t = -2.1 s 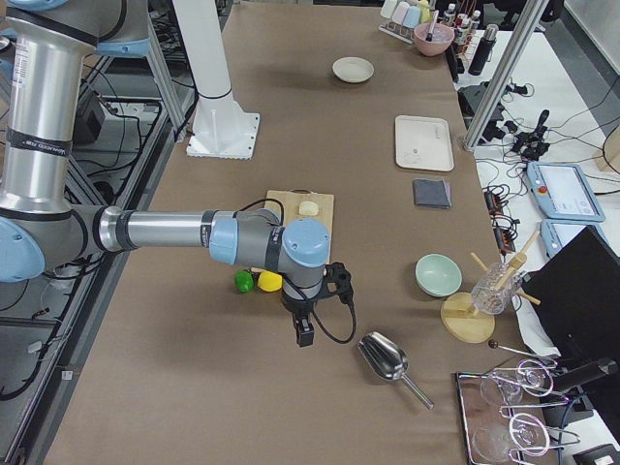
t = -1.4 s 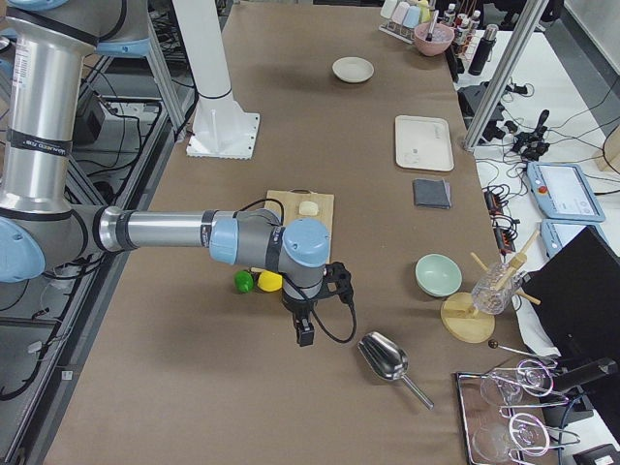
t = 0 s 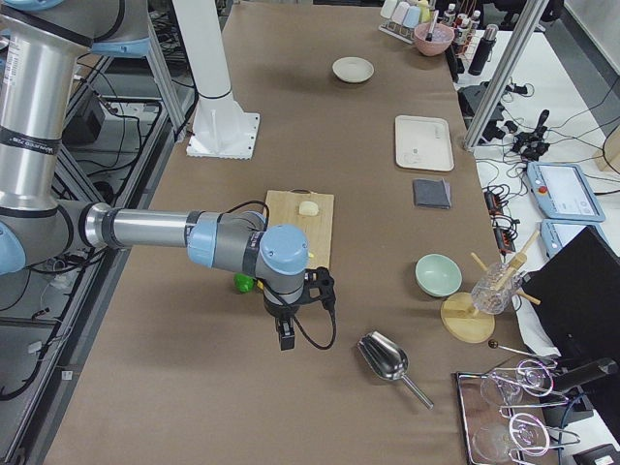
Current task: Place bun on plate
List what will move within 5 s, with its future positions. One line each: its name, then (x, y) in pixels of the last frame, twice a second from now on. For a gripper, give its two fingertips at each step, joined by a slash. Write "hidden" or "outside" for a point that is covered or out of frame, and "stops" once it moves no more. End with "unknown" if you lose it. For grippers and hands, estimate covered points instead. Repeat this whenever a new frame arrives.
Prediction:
round cream plate: (353, 70) (353, 70) (353, 70) (353, 70) (353, 70) (353, 70) (353, 74) (355, 82) (356, 90) (347, 110) (338, 129)
robot's left gripper: outside outside outside/(337, 3) (345, 18)/(341, 24) (345, 44)/(342, 50) (348, 57)/(345, 63) (347, 64)/(346, 68) (349, 66)/(349, 66) (350, 82)/(350, 83) (339, 104)/(339, 105) (328, 122)/(328, 123)
robot's right gripper: (279, 307)/(285, 342) (280, 307)/(286, 342) (285, 294)/(292, 329) (291, 288)/(301, 322) (289, 290)/(298, 324) (286, 292)/(294, 327) (286, 293)/(294, 327) (289, 288)/(298, 321) (307, 256)/(314, 281) (312, 212)/(319, 235) (311, 190)/(316, 212)

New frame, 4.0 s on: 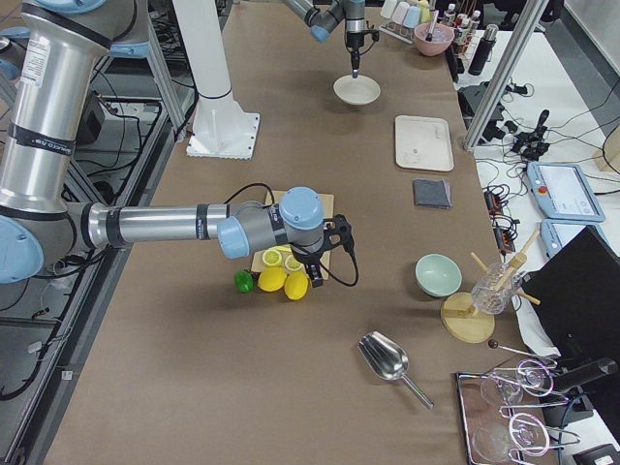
round cream plate: (356, 90) (347, 109) (338, 128) (333, 138) stops
small pale bun: hidden hidden (308, 208) (308, 208) (308, 208) (310, 203) (318, 187) (325, 164) (333, 141) stops
robot's left gripper: (350, 82)/(350, 82) (340, 104)/(340, 104) (328, 122)/(328, 122) (326, 127)/(326, 127) (326, 127)/(327, 128) (328, 122)/(330, 128) (329, 115)/(332, 122) (328, 93)/(329, 100) (329, 76)/(330, 83) stops
robot's right gripper: (307, 256)/(314, 282) (312, 213)/(319, 236) (311, 190)/(316, 213) (307, 191)/(310, 212) (308, 198)/(311, 218) (309, 205)/(310, 212) (321, 183)/(322, 185) (336, 143)/(337, 145) (339, 135)/(339, 138) (335, 135)/(336, 143) (336, 131)/(338, 145)

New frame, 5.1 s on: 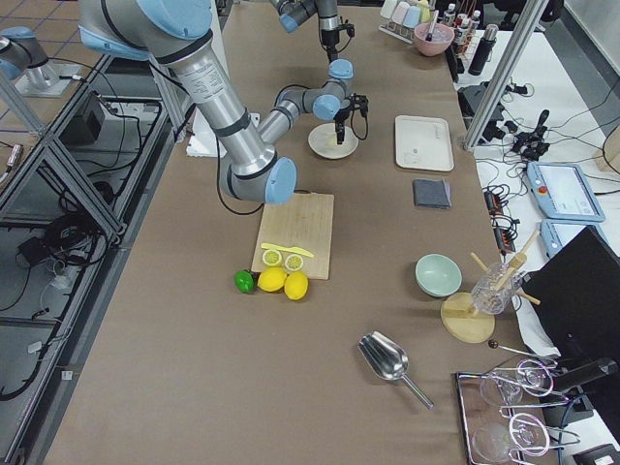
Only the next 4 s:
robot's left gripper: (328, 73)/(331, 79) (334, 58)/(337, 64) (344, 31)/(342, 38) (348, 8)/(347, 15) (347, 1)/(346, 8) stops
robot's right gripper: (337, 130)/(339, 144) (346, 135)/(347, 153) (346, 188)/(354, 210) (346, 256)/(360, 282) (342, 290)/(357, 319) (339, 299)/(355, 328) (339, 300)/(356, 329) (339, 302)/(356, 332) (338, 305)/(354, 334)

